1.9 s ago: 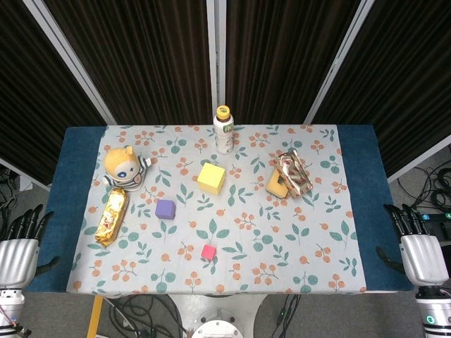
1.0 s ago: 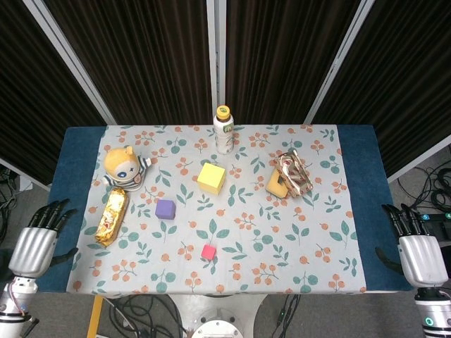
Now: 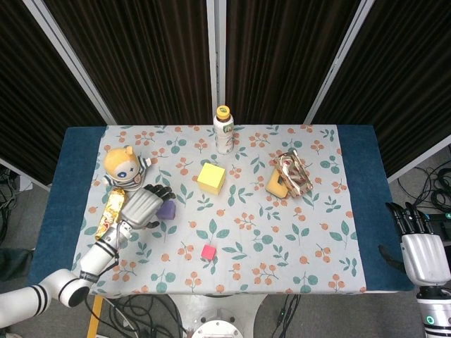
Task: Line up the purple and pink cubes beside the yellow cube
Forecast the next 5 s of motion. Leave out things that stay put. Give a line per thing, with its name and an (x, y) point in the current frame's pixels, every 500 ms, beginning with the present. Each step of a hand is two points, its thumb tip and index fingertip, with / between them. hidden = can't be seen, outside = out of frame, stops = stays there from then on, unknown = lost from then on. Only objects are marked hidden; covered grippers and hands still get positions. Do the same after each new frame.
purple cube: (166, 209) (165, 209) (173, 211) (192, 211) (200, 207) (199, 204) (200, 205) hidden hidden hidden hidden
left robot hand: (159, 223)/(175, 196) (156, 219)/(169, 195) (164, 219)/(176, 200) (183, 217)/(196, 201) (191, 214)/(206, 196) (190, 212)/(204, 193) (192, 213)/(215, 185) (198, 212)/(226, 187) (201, 209)/(230, 186) (204, 206)/(233, 184) (201, 206)/(228, 183)
right robot hand: (379, 245)/(386, 204) (381, 246)/(389, 204) (384, 247)/(392, 204) (389, 248)/(397, 206) (393, 249)/(402, 207) stops

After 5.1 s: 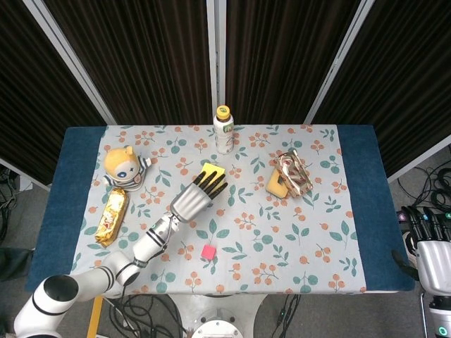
pink cube: (209, 252) (209, 252) (209, 252) (209, 252) (209, 252) (209, 252) (209, 252) (209, 252) (209, 251) (204, 236) (197, 216)
left robot hand: (200, 206)/(228, 183) (202, 204)/(229, 179) (202, 202)/(228, 176) (202, 200)/(228, 174) (202, 202)/(227, 176) (198, 236)/(220, 216) (193, 262)/(217, 241) (200, 261)/(217, 241) (202, 256)/(215, 242) (197, 241)/(212, 227) (191, 222)/(204, 208)

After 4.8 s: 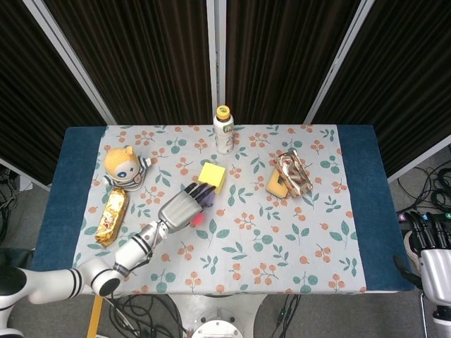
pink cube: (197, 218) (198, 213) (198, 213) (199, 212) (199, 212) hidden hidden hidden hidden hidden (201, 206)
left robot hand: (190, 223)/(204, 209) (191, 220)/(204, 204) (193, 220)/(209, 200) (194, 219)/(214, 195) (195, 218)/(222, 194) (198, 217)/(227, 194) (198, 215)/(228, 191) (198, 213)/(230, 188) (199, 212)/(230, 186) (199, 212)/(230, 186) (190, 216)/(211, 182)
right robot hand: (395, 256)/(405, 213) (396, 256)/(407, 213) (397, 256)/(408, 213) (397, 256)/(408, 213) (397, 256)/(408, 214) (399, 256)/(410, 214) (400, 256)/(411, 214) (401, 256)/(413, 213) stops

